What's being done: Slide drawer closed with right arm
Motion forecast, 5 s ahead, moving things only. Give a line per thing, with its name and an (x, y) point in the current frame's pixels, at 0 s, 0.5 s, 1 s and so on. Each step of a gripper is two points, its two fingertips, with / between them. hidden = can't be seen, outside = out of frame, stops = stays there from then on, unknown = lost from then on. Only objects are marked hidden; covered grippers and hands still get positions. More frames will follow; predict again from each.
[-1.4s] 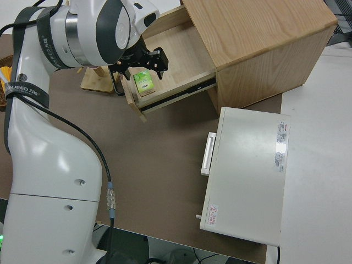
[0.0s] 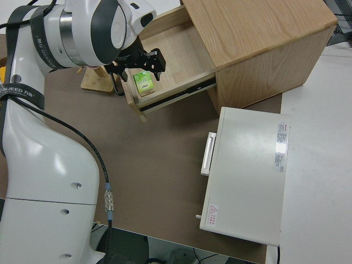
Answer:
wooden drawer with black handle: (164, 62) (164, 62) (164, 62) (164, 62) (164, 62) (164, 62) (164, 62) (164, 62) (164, 62) (166, 61) (175, 57)
small green carton: (144, 83) (144, 83) (144, 83) (144, 83) (144, 83) (144, 83) (144, 83) (144, 83) (144, 83) (146, 82) (156, 78)
black robot gripper: (125, 81)/(158, 80) (118, 79)/(150, 80) (110, 77)/(143, 80) (101, 77)/(130, 81) (82, 83)/(97, 87) (69, 88)/(73, 93) (81, 90)/(84, 94) (92, 91)/(95, 94) (104, 90)/(107, 94) (115, 87)/(118, 91) (125, 79)/(128, 83)

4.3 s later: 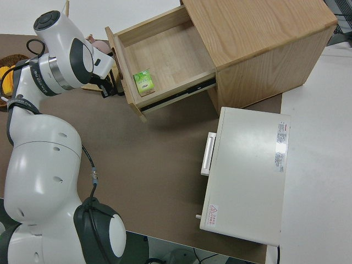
wooden drawer with black handle: (164, 62) (170, 59) (186, 52) (203, 45) (217, 39) (225, 36) (229, 34) (232, 33) stops
small green carton: (144, 83) (151, 80) (169, 72) (187, 65) (202, 59) (207, 56) hidden hidden hidden hidden hidden
black robot gripper: (112, 90)/(115, 94) (120, 81)/(123, 85) (138, 74)/(141, 78) (156, 68)/(159, 72) (172, 63)/(175, 67) (182, 61)/(185, 66) (188, 61)/(191, 65) (192, 61)/(195, 65) (176, 63)/(179, 67) (160, 66)/(165, 69) (147, 69)/(157, 72)

